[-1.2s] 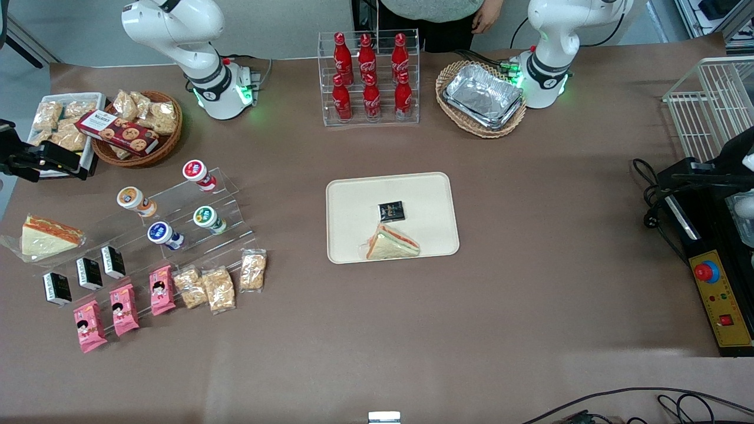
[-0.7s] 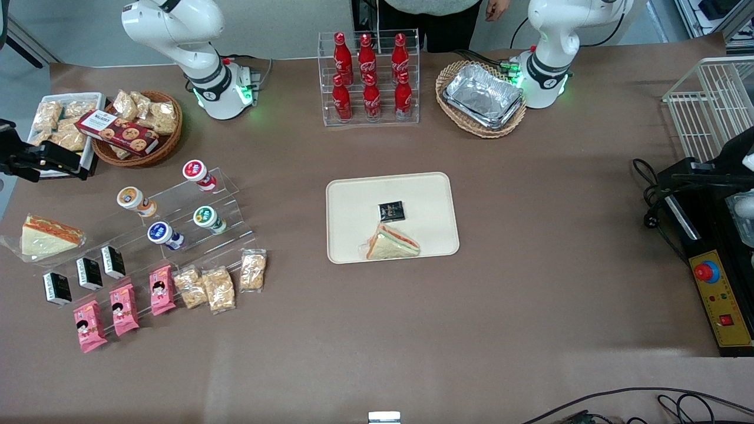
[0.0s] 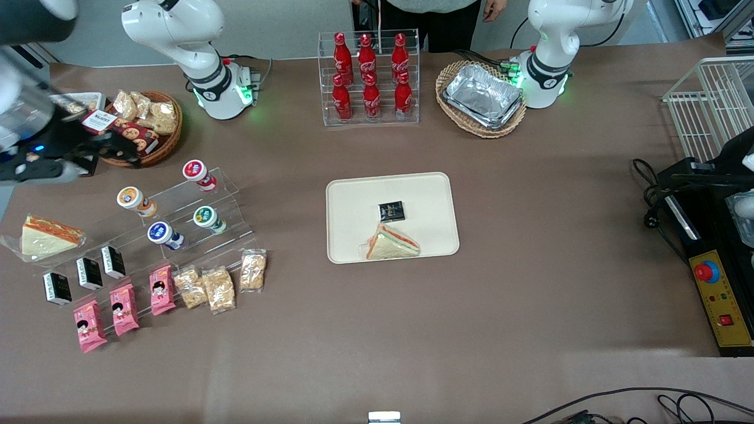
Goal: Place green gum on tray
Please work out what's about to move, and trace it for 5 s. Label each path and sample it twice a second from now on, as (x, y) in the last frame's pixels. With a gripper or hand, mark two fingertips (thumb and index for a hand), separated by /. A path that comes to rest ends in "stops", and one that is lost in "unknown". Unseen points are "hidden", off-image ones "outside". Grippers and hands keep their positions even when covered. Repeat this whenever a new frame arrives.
green-lidded gum bottle: (209, 219) (209, 219) (209, 219) (209, 219) (209, 219) (209, 219) (209, 219) (209, 219) (209, 219) (208, 219) (184, 208)
human hand on the left: (362, 2)/(357, 5) (366, 11)/(361, 16) (367, 15)/(362, 22) (366, 15)/(362, 22) (369, 16)/(364, 23) (377, 19)/(371, 27) (379, 25)/(370, 32) stops
gripper: (93, 168)/(136, 165) (129, 141)/(172, 138) (134, 146)/(176, 142) (151, 165)/(191, 162) (172, 188)/(208, 186) (185, 209)/(219, 207) (186, 220)/(220, 216) (189, 223)/(221, 219) (194, 222)/(224, 218) (201, 222)/(220, 220) (176, 213)/(197, 210)

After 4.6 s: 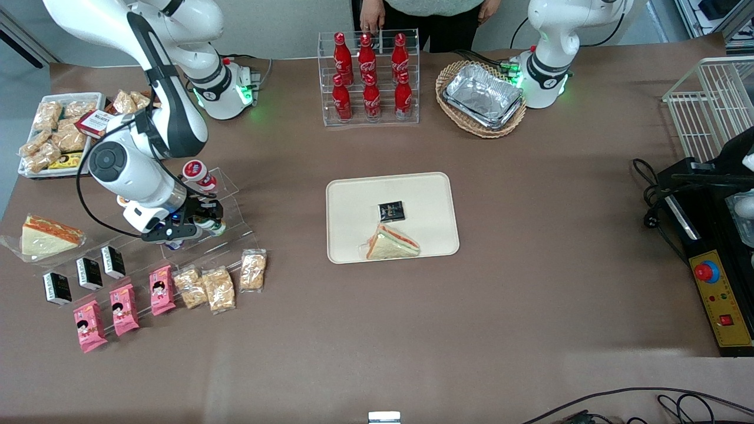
green-lidded gum bottle: (207, 219) (177, 203) (178, 176) (238, 153) hidden hidden hidden hidden hidden (337, 197) (337, 197)
gripper: (199, 223)/(219, 220) (160, 200)/(183, 196) (140, 171)/(165, 166) (220, 142)/(246, 139) (295, 156)/(318, 153) (316, 183)/(336, 179) (329, 191)/(347, 187) (333, 197)/(351, 193) (329, 198)/(356, 193) (315, 204)/(347, 198) (262, 184)/(300, 182)

